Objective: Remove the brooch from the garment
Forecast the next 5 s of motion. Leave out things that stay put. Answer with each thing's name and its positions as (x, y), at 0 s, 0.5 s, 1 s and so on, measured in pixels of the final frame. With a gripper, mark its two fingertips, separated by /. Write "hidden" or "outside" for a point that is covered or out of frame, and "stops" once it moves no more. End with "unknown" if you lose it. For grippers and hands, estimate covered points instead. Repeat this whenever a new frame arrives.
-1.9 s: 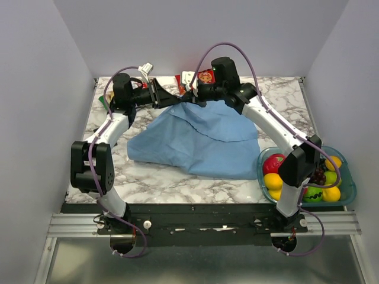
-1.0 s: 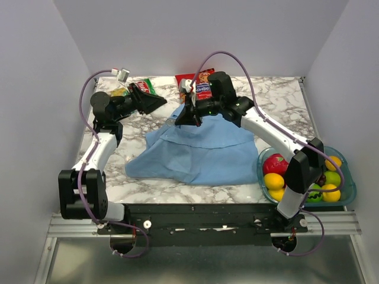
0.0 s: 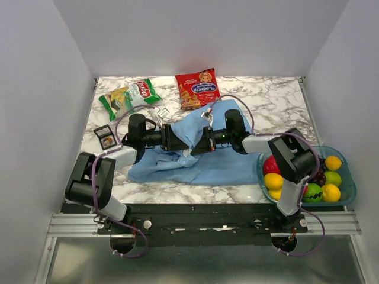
round brooch: (187, 152) (192, 146) (192, 143) (193, 141) (194, 134) (188, 115) (186, 117) (184, 120) stops
robot's left gripper: (186, 145)/(188, 146) (189, 144)/(191, 144) (192, 144)/(193, 144) (193, 141)/(194, 141) (195, 138)/(196, 137) (190, 120)/(191, 119) (189, 111)/(189, 111) (177, 103)/(179, 105) (179, 113)/(181, 114) stops
robot's right gripper: (191, 152)/(191, 152) (194, 147)/(194, 147) (194, 144)/(194, 144) (195, 143)/(195, 143) (195, 139)/(195, 139) (193, 133)/(193, 133) (195, 132)/(195, 132) (194, 127)/(196, 123) (189, 121)/(192, 118) stops

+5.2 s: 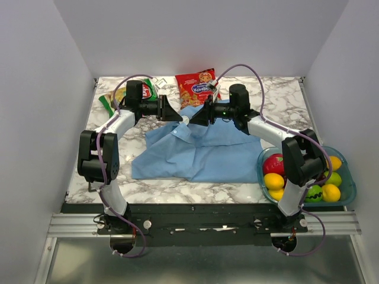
round brooch: (184, 120) (184, 115) (177, 109) hidden hidden (183, 100) (183, 99) (183, 93) (183, 91) stops
robot's left gripper: (181, 118)/(182, 118) (182, 112)/(182, 112) (168, 127)/(168, 127) (153, 117)/(153, 117) (161, 86)/(161, 86) (180, 97)/(180, 97) (180, 96)/(180, 96) (181, 90)/(181, 90) (179, 87)/(179, 87) stops
robot's right gripper: (190, 121)/(192, 118) (190, 123)/(193, 119) (195, 123)/(198, 118) (199, 118)/(201, 112) (195, 111)/(198, 105) (191, 101)/(193, 95) (185, 101)/(187, 96) (183, 92)/(184, 89) (183, 94)/(185, 87) (185, 93)/(186, 90) (185, 92)/(185, 92)

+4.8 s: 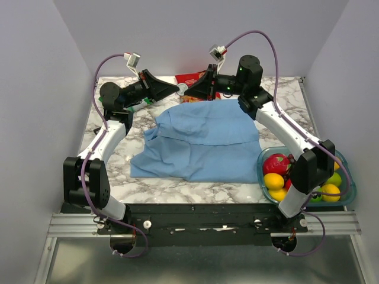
round brooch: (182, 89) (182, 89) (182, 89) (182, 89) (182, 89) (183, 89) (183, 89) (183, 89) (186, 89) (189, 88) (190, 89)
robot's left gripper: (178, 86)/(178, 86) (179, 87)/(180, 89) (183, 90)/(184, 92) (186, 93)/(187, 95) (183, 90)/(184, 92) (184, 89)/(184, 90) (184, 88)/(184, 89) (182, 86)/(183, 87) (186, 89)/(186, 89) (190, 87)/(190, 87) (191, 90)/(191, 90)

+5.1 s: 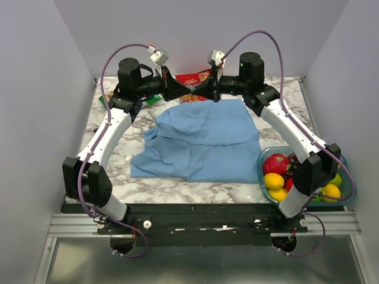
round brooch: (190, 89) (189, 89) (186, 92) (178, 98) (178, 98) (179, 100) hidden hidden hidden hidden hidden
robot's left gripper: (191, 90)/(191, 90) (191, 90)/(191, 90) (183, 87)/(189, 93) (180, 93)/(186, 108) (178, 93)/(180, 100) (178, 95)/(179, 98) (176, 97)/(176, 97) (132, 157)/(132, 157) (106, 189)/(106, 189) (100, 180)/(100, 180) (101, 178)/(101, 178)
robot's right gripper: (191, 92)/(191, 92) (190, 91)/(190, 91) (187, 93)/(187, 93) (182, 99)/(182, 99) (182, 101)/(182, 101) (182, 102)/(182, 102) (182, 104)/(183, 98) (200, 104)/(209, 91) (198, 105)/(206, 94) stops

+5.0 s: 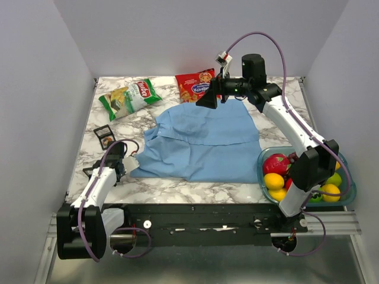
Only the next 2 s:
robot's left gripper: (101, 178)/(101, 178) (101, 177)/(101, 178) (100, 178)/(105, 185) (112, 162)/(123, 178) (127, 114)/(143, 126)
robot's right gripper: (196, 103)/(204, 94) (197, 103)/(204, 94) (197, 105)/(205, 96) (202, 104)/(213, 97) (223, 82)/(243, 78)

